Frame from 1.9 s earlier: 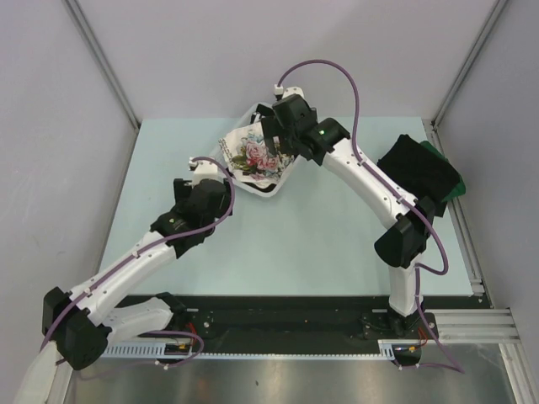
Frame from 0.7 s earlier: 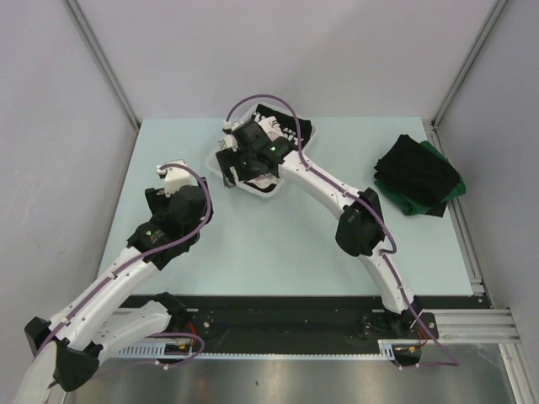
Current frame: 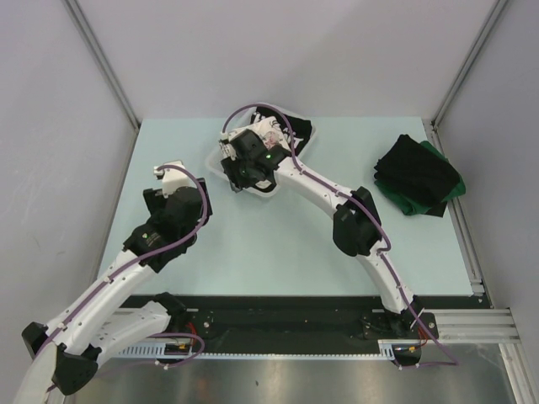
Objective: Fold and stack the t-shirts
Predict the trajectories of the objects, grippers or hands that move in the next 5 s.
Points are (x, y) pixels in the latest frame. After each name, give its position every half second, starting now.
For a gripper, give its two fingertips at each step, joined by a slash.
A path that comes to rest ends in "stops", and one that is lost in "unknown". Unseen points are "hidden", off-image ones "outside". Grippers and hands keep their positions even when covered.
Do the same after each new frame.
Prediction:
white floral t-shirt: (255, 153) (255, 153) (255, 153) (255, 152) (251, 134) (357, 209) (320, 225) (312, 226) stops
white plastic basket: (261, 150) (261, 150) (261, 150) (261, 150) (261, 150) (261, 150) (261, 150) (261, 150) (261, 150) (261, 150) (250, 154)
black t-shirt with white lettering: (266, 148) (266, 148) (266, 148) (266, 148) (266, 148) (266, 148) (266, 148) (266, 148) (266, 148) (266, 148) (253, 151)
robot's left gripper: (165, 203)/(197, 195) (166, 202)/(198, 196) (165, 202)/(198, 196) (166, 202)/(198, 196) (173, 200)/(205, 195) (185, 190)/(215, 187) (182, 187)/(213, 182) (178, 189)/(210, 185) (175, 189)/(207, 184) stops
robot's right gripper: (233, 189)/(244, 183) (232, 184)/(240, 180) (233, 180)/(237, 178) (236, 175)/(236, 175) (277, 106)/(277, 106) (341, 125)/(341, 125) (291, 193)/(291, 193) (271, 199)/(281, 198) (293, 159)/(310, 161) (282, 172)/(299, 175) (284, 165)/(284, 165)

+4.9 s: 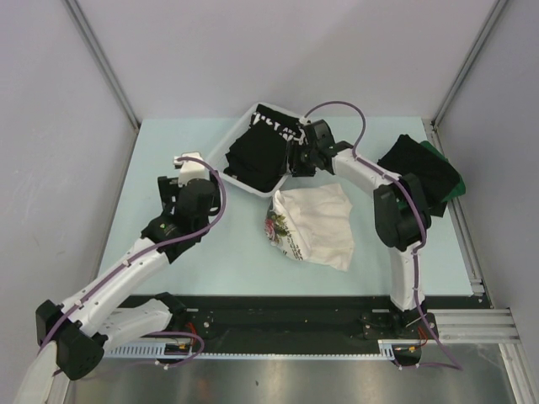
white plastic basket: (261, 150) (222, 163) (199, 175) (215, 178) (224, 178) (224, 178) (223, 176) (216, 168) (209, 158) (207, 150) (206, 146)
black t-shirt with white lettering: (266, 148) (222, 159) (195, 170) (211, 173) (220, 173) (220, 173) (218, 172) (212, 163) (207, 154) (206, 146) (206, 142)
robot's left gripper: (173, 190)/(205, 186) (174, 191)/(206, 187) (173, 191)/(205, 187) (188, 207)/(210, 204) (217, 211)/(217, 211) (244, 216)/(244, 216) (251, 221)/(251, 221) (218, 220)/(218, 220) (185, 208)/(185, 208) (183, 195)/(183, 195) (182, 181)/(182, 181)
robot's right gripper: (282, 174)/(291, 175) (260, 167)/(260, 167) (226, 182)/(231, 182) (274, 151)/(281, 154) (275, 148)/(285, 151) (283, 145)/(292, 148) (288, 147)/(297, 150) (289, 148)/(298, 151) (290, 152)/(299, 156) (293, 150)/(303, 153) (300, 152)/(309, 156)

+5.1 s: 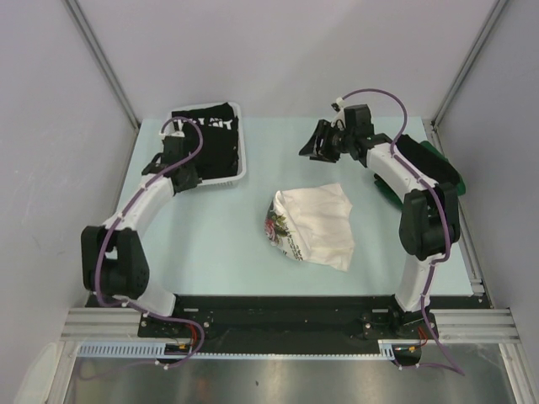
white plastic basket: (206, 146) (206, 146) (206, 146) (206, 146) (206, 145) (201, 142) (181, 140) (164, 142) (147, 143) (143, 144) (139, 145)
black t-shirt with white lettering: (206, 142) (206, 142) (206, 142) (206, 142) (206, 141) (202, 139) (184, 137) (168, 138) (151, 140) (148, 140) (145, 142)
robot's left gripper: (192, 183)/(192, 183) (241, 167)/(245, 167) (252, 154)/(258, 154) (242, 157)/(249, 157) (243, 161)/(246, 161) (237, 158)/(240, 158) (213, 158)/(216, 157) (190, 158)/(193, 157) (181, 158)/(184, 158) (178, 160)/(180, 160) (170, 165)/(172, 164)
robot's right gripper: (300, 154)/(309, 157) (296, 156)/(306, 160) (304, 159)/(314, 162) (306, 161)/(316, 164) (306, 162)/(316, 166) stops

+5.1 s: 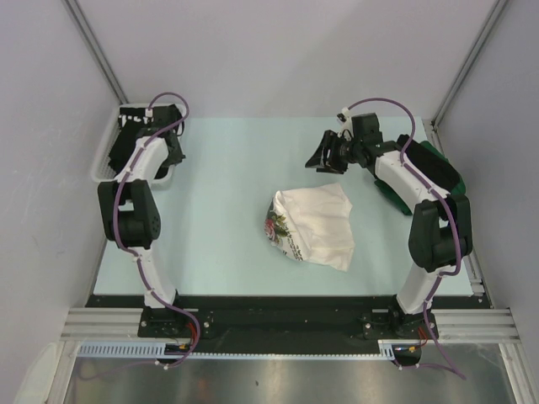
white floral t-shirt: (312, 226) (312, 226) (312, 226) (312, 226) (312, 226) (312, 226) (312, 226) (312, 225) (312, 224) (312, 223) (306, 206)
robot's left gripper: (170, 165)/(172, 165) (169, 166)/(173, 165) (183, 152)/(189, 151) (208, 167)/(215, 166) (207, 170)/(215, 169) (207, 171)/(215, 170) (207, 171)/(215, 170) (207, 171)/(215, 171) (207, 171)/(215, 171) (210, 166)/(217, 165) (209, 166)/(216, 165)
robot's right gripper: (307, 165)/(317, 169) (300, 173)/(313, 176) (306, 180)/(321, 182) (323, 207)/(340, 210) (334, 230)/(351, 235) (340, 238)/(357, 242) (341, 240)/(357, 244) (345, 244)/(354, 246) (347, 243)/(347, 243) (331, 181)/(331, 181) (292, 111)/(292, 111)

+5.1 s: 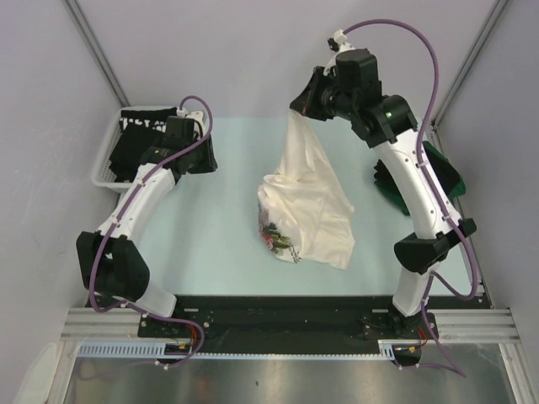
white floral t-shirt: (306, 204) (299, 198) (302, 195) (306, 193) (310, 191) (321, 179) (331, 170) (330, 179) (329, 187) (329, 187) (324, 184)
robot's left gripper: (209, 166)/(216, 165) (213, 166)/(220, 165) (215, 164)/(222, 164) (220, 163)/(227, 163) (217, 165)/(224, 165) (217, 169)/(223, 169) (247, 173)/(253, 174) (300, 215)/(308, 219) (290, 218)/(299, 223) (288, 221)/(292, 223) (281, 216)/(281, 216)
robot's right gripper: (292, 106)/(292, 106) (291, 106)/(291, 106) (354, 61)/(354, 61) (368, 34)/(368, 34) (221, 106)/(221, 106) (338, 44)/(338, 44) (356, 52)/(356, 52) (351, 89)/(351, 89) (355, 86)/(355, 86) stops

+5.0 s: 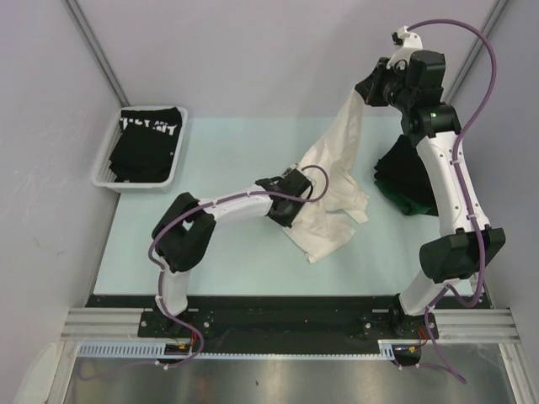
white floral t-shirt: (327, 185) (294, 171) (283, 167) (285, 168) (285, 168) (285, 168) (285, 168) (285, 169) (285, 170) (283, 163) (272, 138)
robot's left gripper: (284, 223)/(284, 223) (213, 163)/(213, 163) (209, 166)/(215, 167) (215, 198)/(222, 200) (221, 218)/(228, 219) (223, 224)/(230, 225) (221, 221)/(227, 223) (221, 220)/(225, 221) (217, 217)/(217, 217) (213, 172)/(213, 172) (139, 120)/(139, 120)
robot's right gripper: (358, 86)/(358, 86) (357, 88)/(357, 88) (355, 95)/(355, 95) (354, 92)/(354, 92) (353, 91)/(353, 91) (353, 92)/(353, 92) (353, 92)/(353, 92) (353, 92)/(353, 92) (352, 101)/(352, 101) (355, 97)/(355, 97) (396, 50)/(396, 50)

